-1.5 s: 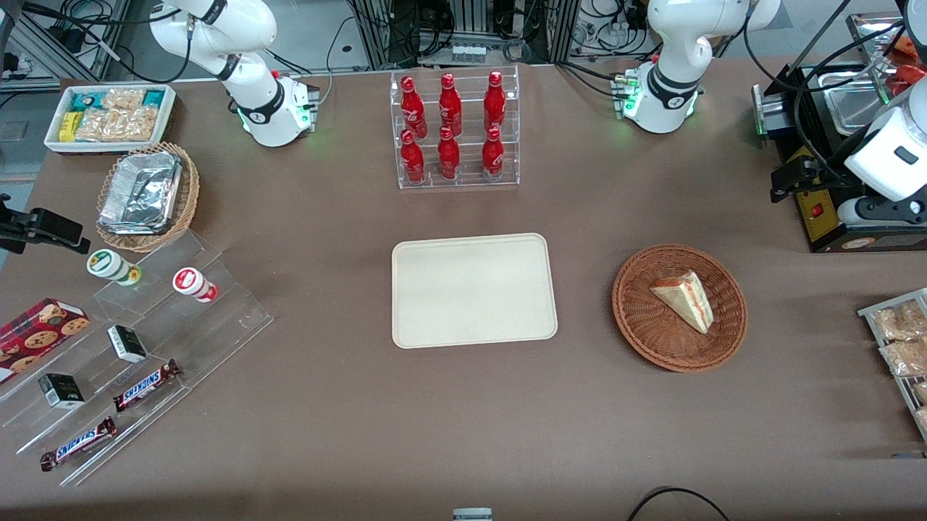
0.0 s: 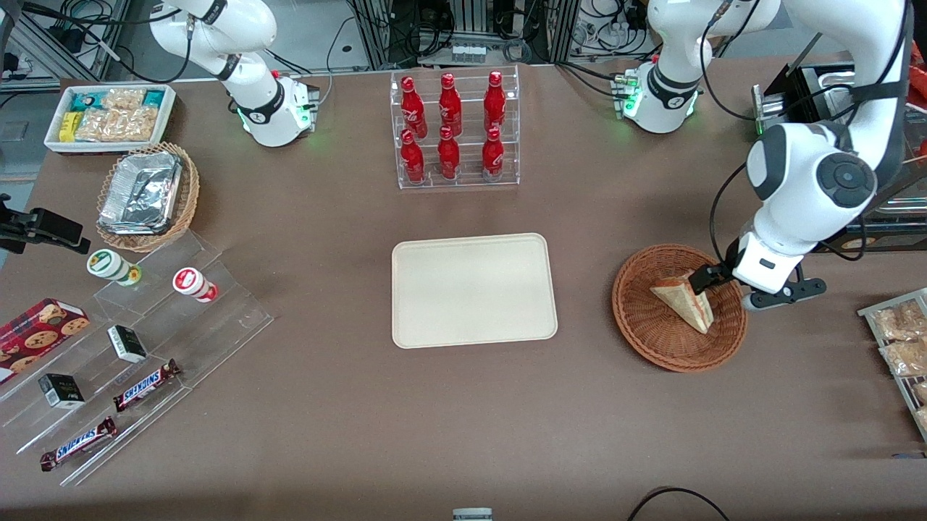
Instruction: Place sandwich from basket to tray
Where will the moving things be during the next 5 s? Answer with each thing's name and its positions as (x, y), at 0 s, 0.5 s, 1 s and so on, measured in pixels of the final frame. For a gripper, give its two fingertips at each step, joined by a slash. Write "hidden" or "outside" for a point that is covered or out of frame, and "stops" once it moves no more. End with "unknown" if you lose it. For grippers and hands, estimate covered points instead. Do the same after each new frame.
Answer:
triangular sandwich: (685, 300) (685, 300) (685, 300) (685, 300) (684, 300) (664, 300) (613, 307) (528, 318) (487, 305) (482, 296) (479, 292)
gripper: (697, 290)/(739, 280) (694, 305)/(717, 277) (684, 304)/(704, 274) (675, 302)/(693, 272) (676, 295)/(685, 281) (664, 282)/(669, 277) (609, 290)/(616, 287) (523, 298)/(530, 297) (479, 286)/(485, 284) (479, 278)/(485, 276) (470, 271)/(476, 269)

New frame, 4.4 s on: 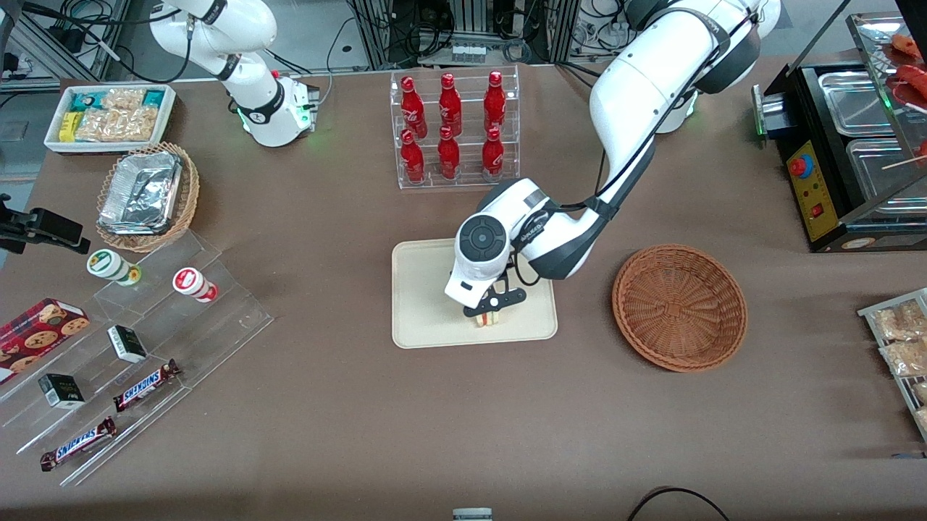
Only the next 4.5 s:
gripper: (479, 278)/(485, 276) (474, 274)/(480, 272) (463, 267)/(469, 265) (468, 274)/(474, 271) (469, 277)/(477, 274) (447, 284)/(481, 272) (468, 284)/(512, 269) (567, 291)/(616, 279) (671, 277)/(726, 275) (731, 228)/(789, 232)

